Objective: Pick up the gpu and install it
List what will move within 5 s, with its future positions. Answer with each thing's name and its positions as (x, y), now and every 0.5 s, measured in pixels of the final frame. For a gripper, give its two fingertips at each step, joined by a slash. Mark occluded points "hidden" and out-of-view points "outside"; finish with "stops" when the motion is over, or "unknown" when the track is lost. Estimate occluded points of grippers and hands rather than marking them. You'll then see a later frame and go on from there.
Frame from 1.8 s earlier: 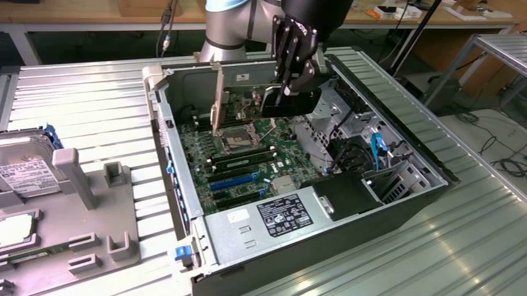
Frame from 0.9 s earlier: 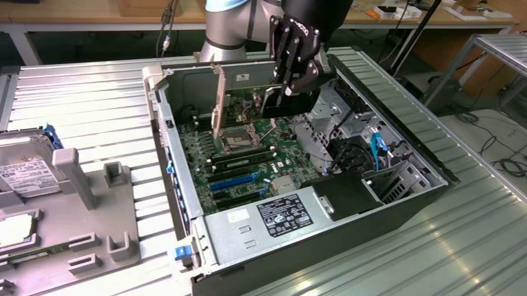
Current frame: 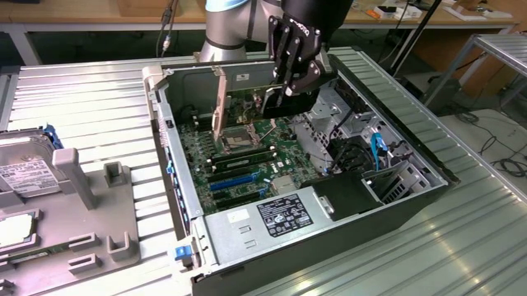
graphics card with black heatsink: (265, 104) (265, 110) (261, 114) (259, 115) (258, 116) (257, 118) (256, 117) (253, 115) (250, 114) (247, 115) (243, 118)
gripper: (276, 94)/(282, 102) (276, 96)/(282, 104) (273, 102)/(278, 110) (270, 104)/(275, 112) (270, 104)/(274, 112) (269, 107)/(274, 115) (267, 109)/(272, 117) (265, 106)/(270, 114) (263, 103)/(267, 110) (258, 105)/(262, 112) (253, 108)/(257, 116)

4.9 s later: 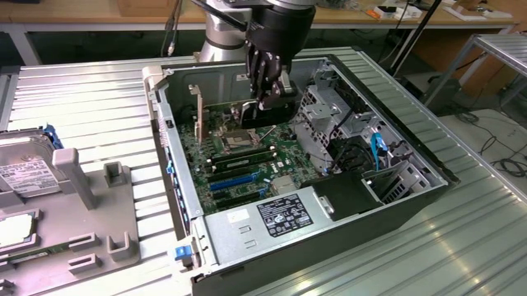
graphics card with black heatsink: (244, 118) (241, 122) (240, 125) (240, 125) (240, 126) (240, 127) (239, 132) (239, 137) (239, 141) (239, 144) (239, 147)
gripper: (254, 107)/(258, 115) (251, 112)/(254, 119) (250, 114)/(254, 121) (250, 115)/(254, 123) (250, 115)/(254, 123) (250, 116)/(253, 124) (249, 121)/(253, 128) (248, 126)/(252, 134) (249, 130)/(252, 137) (250, 134)/(253, 142) (247, 139)/(251, 146)

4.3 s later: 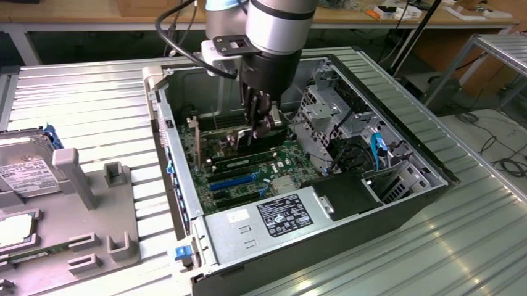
graphics card with black heatsink: (240, 143) (239, 146) (238, 149) (237, 152) (236, 156) (235, 159) (234, 163) (233, 166) (233, 169) stops
gripper: (249, 132)/(253, 140) (249, 137)/(252, 144) (246, 141)/(249, 149) (245, 145)/(249, 153) (246, 146)/(249, 153) (245, 148)/(248, 156) (244, 154)/(247, 161) (241, 158)/(244, 166) (240, 160)/(243, 168) (238, 162)/(241, 170) (237, 164)/(240, 171)

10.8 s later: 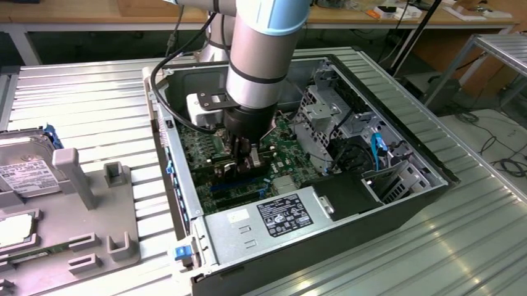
gripper: (233, 166)/(236, 174) (233, 167)/(236, 175) (233, 168)/(236, 175) (233, 168)/(236, 176) (233, 168)/(236, 176) (233, 169)/(236, 176) (232, 167)/(236, 178) (232, 165)/(237, 178) (233, 153)/(239, 167) (234, 148)/(239, 162) (236, 153)/(237, 156)

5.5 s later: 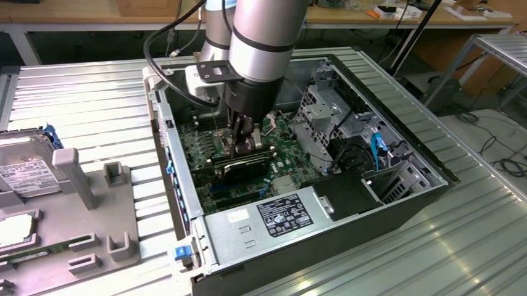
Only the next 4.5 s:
gripper: (236, 153)/(236, 154) (236, 153)/(236, 153) (235, 152)/(235, 153) (234, 152)/(234, 152) (227, 153)/(227, 153) (222, 153)/(222, 153) (217, 154)/(217, 154) (215, 154)/(215, 154) (208, 155)/(208, 156) (203, 156)/(203, 156)

